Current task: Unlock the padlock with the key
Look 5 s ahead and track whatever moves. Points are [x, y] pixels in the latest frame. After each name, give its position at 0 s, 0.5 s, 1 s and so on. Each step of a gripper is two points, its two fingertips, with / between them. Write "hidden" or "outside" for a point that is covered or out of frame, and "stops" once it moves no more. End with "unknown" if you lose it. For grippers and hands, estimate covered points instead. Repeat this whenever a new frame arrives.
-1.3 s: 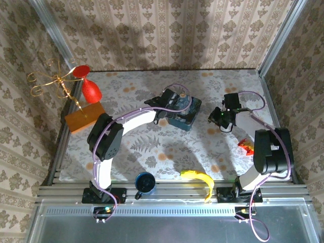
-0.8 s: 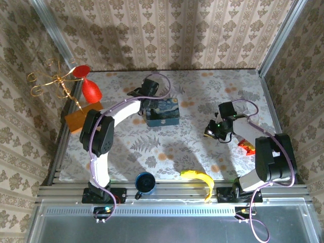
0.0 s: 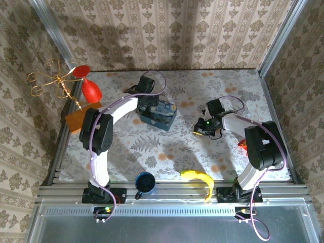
blue Starry Night tin box: [158, 114] [159, 116] [163, 115] [165, 112] stops
small black padlock: [197, 131] [189, 126] [184, 115] [187, 112] [197, 117] [197, 122] [197, 126] [197, 130] stops
robot's left gripper: [139, 99]/[154, 100] [142, 112]/[158, 109] [147, 113]/[160, 109] [149, 112]/[162, 106] [129, 111]/[143, 103] [117, 121]/[131, 113] [109, 128]/[123, 118] [102, 127]/[117, 117] [92, 127]/[108, 119] [89, 119]/[108, 116] [96, 117]/[114, 117]
robot's right gripper: [195, 132]/[196, 132] [186, 126]/[186, 126] [181, 116]/[181, 116] [185, 112]/[186, 113] [195, 118]/[196, 119] [194, 130]/[195, 130] [197, 130]/[203, 132] [205, 120]/[216, 123] [211, 119]/[229, 121] [216, 116]/[235, 117] [219, 113]/[238, 114]

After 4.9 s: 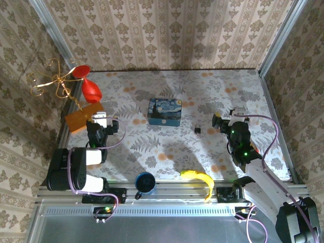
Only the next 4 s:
robot's left gripper: [95, 118]/[113, 117] [101, 112]/[117, 114] stops
robot's right gripper: [219, 113]/[238, 115] [218, 119]/[237, 120] [218, 117]/[237, 118] [221, 117]/[239, 118] [223, 115]/[241, 117] [216, 109]/[233, 109] [212, 113]/[229, 111] [216, 112]/[233, 112] [216, 112]/[233, 112]

